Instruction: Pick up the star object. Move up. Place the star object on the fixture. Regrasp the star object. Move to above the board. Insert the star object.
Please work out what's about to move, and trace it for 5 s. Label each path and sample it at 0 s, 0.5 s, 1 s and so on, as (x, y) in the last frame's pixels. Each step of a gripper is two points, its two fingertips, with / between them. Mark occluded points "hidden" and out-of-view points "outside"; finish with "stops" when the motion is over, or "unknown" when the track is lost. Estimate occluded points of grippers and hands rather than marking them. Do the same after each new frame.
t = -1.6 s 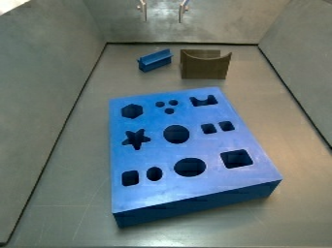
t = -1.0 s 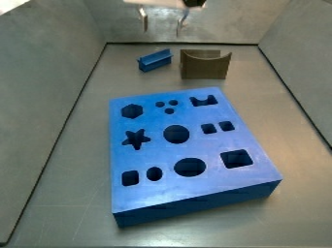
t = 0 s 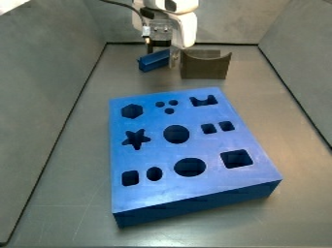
blue star peg: (155, 60) (155, 60) (155, 60) (156, 56) (157, 45) (158, 34) hidden hidden hidden hidden hidden
gripper: (172, 66)/(152, 57) (163, 64)/(154, 60) (162, 64)/(153, 60) (164, 62)/(155, 58) (165, 51)/(156, 48) (165, 37)/(156, 33) (165, 14)/(155, 11) outside outside outside outside

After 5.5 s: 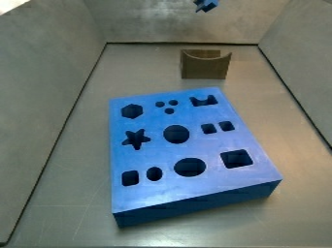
blue star peg: (206, 2) (206, 8) (205, 35) (205, 50) stops
gripper: (216, 2)/(200, 2) (214, 12)/(200, 12) (212, 40)/(198, 39) (213, 53)/(199, 53) (222, 51)/(192, 51) (227, 29)/(195, 29) (233, 8)/(198, 7) (238, 1)/outside (237, 3)/outside (235, 1)/outside outside

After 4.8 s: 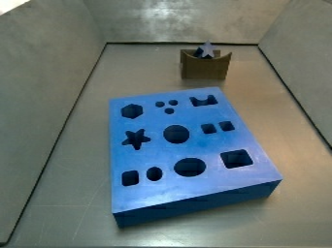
blue star peg: (205, 52) (205, 52) (205, 52) (205, 52) (205, 52) (205, 52) (205, 52) (202, 46) (197, 26) (191, 7) hidden
gripper: outside outside outside (226, 9)/(191, 7) (220, 33)/(188, 32) (218, 52)/(188, 52) (218, 55)/(189, 56) (210, 50)/(196, 50) (205, 27)/(190, 27) (200, 3)/(184, 1) outside

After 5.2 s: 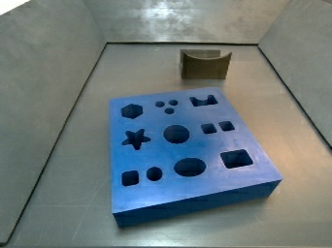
blue star peg: hidden hidden hidden hidden (165, 0) (165, 1) (167, 6) (167, 19) (137, 48) (125, 71) (127, 91)
gripper: outside outside outside outside outside outside outside outside (150, 49)/(124, 42) (143, 72)/(118, 64) (142, 95)/(118, 86)

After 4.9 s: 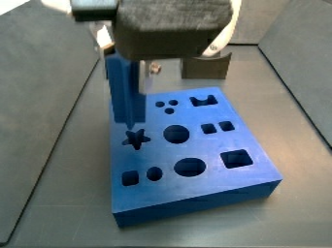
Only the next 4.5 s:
blue star peg: (127, 89) (131, 101) (139, 107) (137, 111) (135, 116) (133, 123) (131, 129) (127, 139) (122, 148) (123, 150)
blue board with shaped holes: (186, 152) (186, 152) (186, 152) (186, 152) (185, 152) (183, 152) (181, 152) (180, 155) (177, 160) (178, 161)
gripper: (143, 90)/(118, 81) (146, 100)/(122, 93) (154, 105)/(129, 98) (153, 109)/(129, 103) (146, 112)/(123, 106) (135, 120)/(112, 113) (145, 129)/(123, 122) (141, 138)/(119, 131) (137, 145)/(115, 138) (138, 146)/(116, 139)

